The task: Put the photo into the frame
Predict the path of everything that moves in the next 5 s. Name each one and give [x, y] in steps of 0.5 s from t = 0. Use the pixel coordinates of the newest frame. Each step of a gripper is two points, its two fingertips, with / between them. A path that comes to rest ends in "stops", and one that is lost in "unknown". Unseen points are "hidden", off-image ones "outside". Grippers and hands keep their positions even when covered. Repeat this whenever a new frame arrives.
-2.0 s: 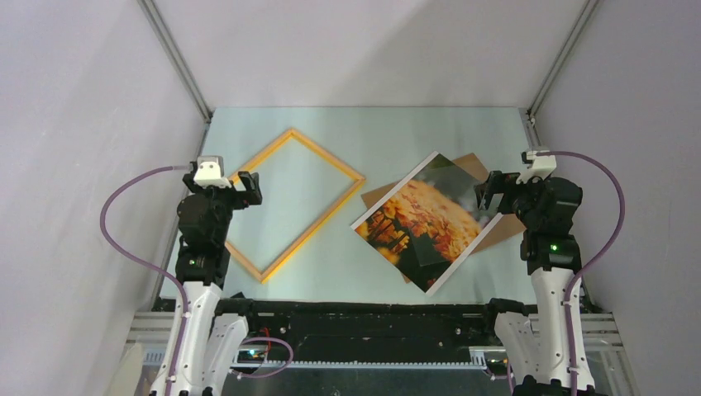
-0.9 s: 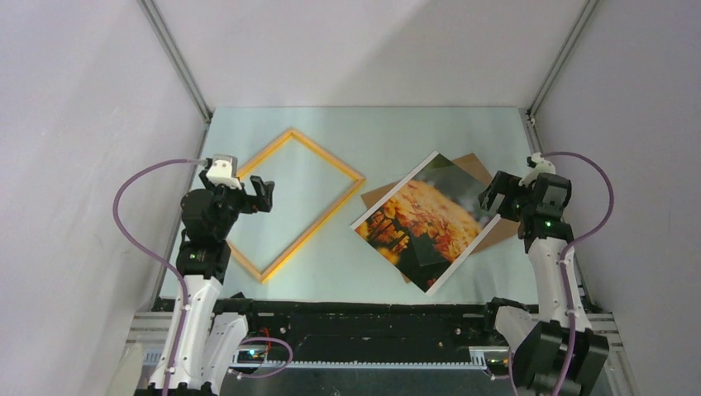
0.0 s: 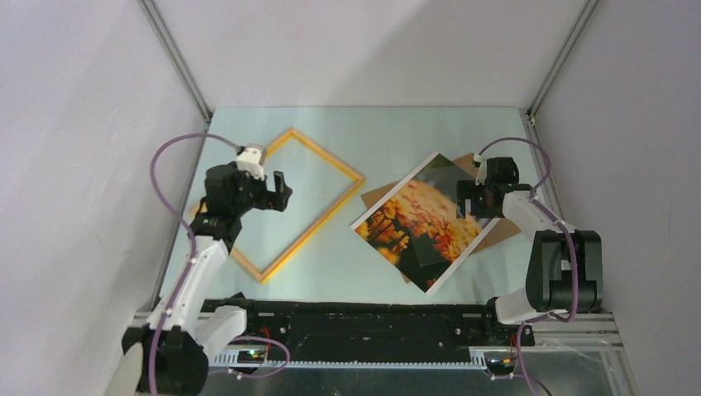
wooden picture frame: [278, 200] [278, 200] [278, 200] [286, 196] [295, 198] stops
robot's left gripper: [262, 183]/[290, 190] [292, 212]/[316, 225] [305, 219]/[321, 228] [330, 210]/[333, 211] [345, 201]/[348, 201] [333, 203]/[355, 201] [324, 186]/[348, 189] [326, 186]/[349, 191] [343, 170]/[366, 176] [375, 168]/[397, 172] [394, 174]/[416, 176]
robot's right gripper: [458, 215]/[486, 214] [456, 216]/[484, 215] [456, 216]/[484, 214] [458, 214]/[486, 212] [465, 213]/[493, 213] [463, 208]/[491, 205] [447, 210]/[470, 201] [426, 223]/[443, 209] [430, 239]/[445, 223] [482, 228]/[513, 225] [509, 240]/[536, 252]

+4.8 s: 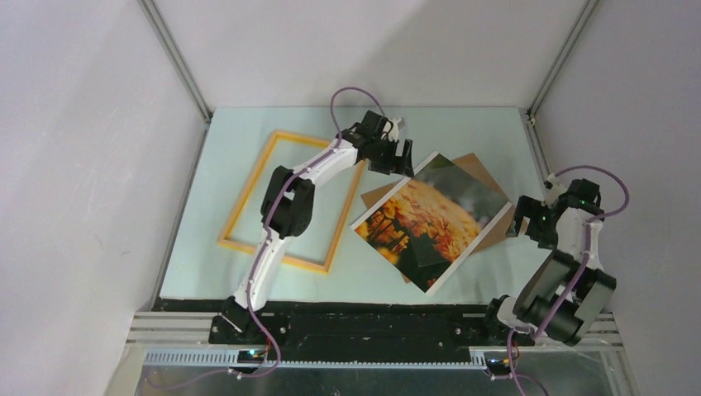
orange flower photo: [432, 220] [432, 220] [431, 225] [428, 232] [423, 237] stops
brown backing board: [441, 214] [441, 214] [440, 219] [435, 225] [427, 228] stops
robot's left gripper: [391, 173]/[413, 176] [399, 175]/[420, 177] [394, 186]/[413, 189] [379, 209]/[396, 214] [364, 227]/[382, 233] [359, 199]/[383, 206] [377, 188]/[399, 193] [386, 192]/[406, 197] [389, 193]/[408, 196] stops
robot's right gripper: [507, 233]/[537, 244] [509, 244]/[535, 258] [505, 229]/[530, 241] [490, 216]/[516, 223] [468, 198]/[493, 201] [479, 197]/[504, 205] [473, 204]/[496, 214] [470, 203]/[491, 214] [470, 201]/[489, 214] [479, 199]/[491, 214] [483, 196]/[490, 210]

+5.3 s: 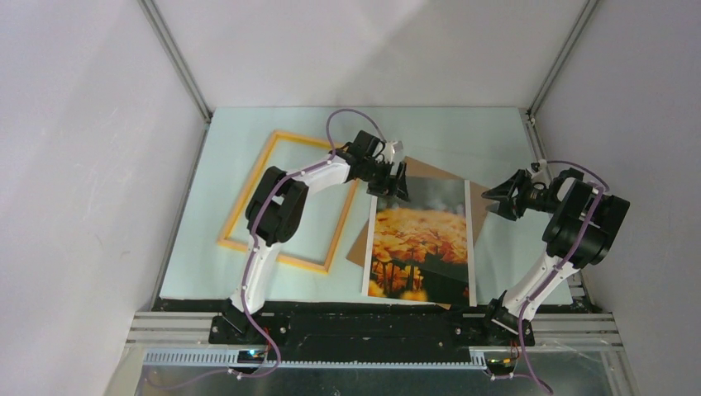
wooden picture frame: [297, 198] [297, 198] [297, 198] [297, 198] [297, 198] [297, 198] [297, 198] [297, 198] [300, 198] [309, 201] [318, 206]
orange flower photo: [421, 238] [421, 238] [421, 238] [421, 238] [421, 238] [421, 238] [421, 238] [421, 238] [421, 238] [427, 239] [437, 240]
clear plastic sheet: [424, 230] [424, 222] [424, 209] [415, 192] [402, 175] [397, 174] [396, 178] [396, 178] [396, 178] [388, 180] [372, 184]
robot's left gripper: [393, 199]/[410, 201] [393, 201]/[411, 204] [384, 192]/[401, 196] [298, 165]/[320, 163] [222, 174]/[252, 175] [223, 188]/[245, 190] [233, 192]/[246, 193] [239, 198]/[249, 198] [243, 199]/[247, 199] [255, 206]/[258, 205] [267, 215]/[270, 214]
robot's right gripper: [482, 194]/[486, 206] [473, 195]/[474, 200] [475, 186]/[475, 186] [463, 161]/[463, 161] [435, 149]/[435, 149] [425, 156]/[425, 156] [425, 159]/[425, 159] [425, 160]/[425, 160] [425, 160]/[425, 160] [423, 158]/[423, 158] [407, 161]/[407, 161]

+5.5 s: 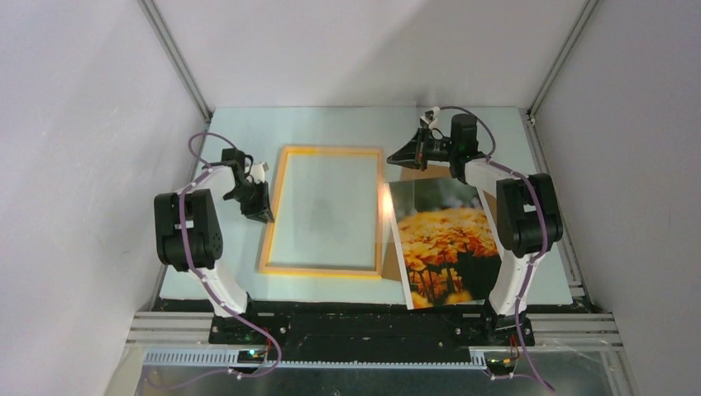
clear plastic sheet: [357, 187] [343, 192] [331, 202] [328, 205] [327, 206] [326, 207] stops
robot's left gripper: [270, 221]/[273, 220] [254, 213]/[273, 210] [247, 203]/[267, 200] [247, 203]/[267, 199] [248, 203]/[268, 199] [248, 202]/[268, 199] [249, 203]/[269, 199] [250, 204]/[269, 200] [250, 205]/[269, 201] stops
robot's right gripper: [387, 160]/[387, 160] [370, 163]/[370, 163] [356, 173]/[356, 173] [351, 177]/[351, 177] [347, 180]/[347, 180] [346, 179]/[346, 179] [345, 182]/[345, 182] [346, 184]/[346, 184] stops

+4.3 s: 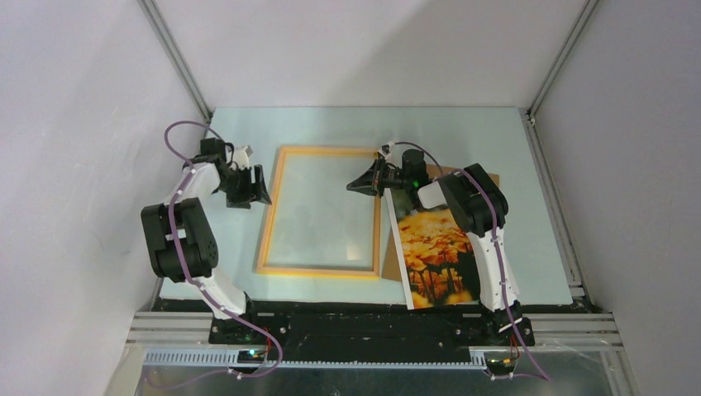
robot's left gripper: [251, 206]/[270, 202] [251, 209]/[271, 205] [252, 209]/[271, 205] [252, 209]/[271, 205] [251, 210]/[270, 205] [251, 211]/[271, 207] [252, 212]/[271, 208] [252, 212]/[272, 208] [258, 215]/[272, 212] [267, 213]/[273, 212] [269, 211]/[273, 211]

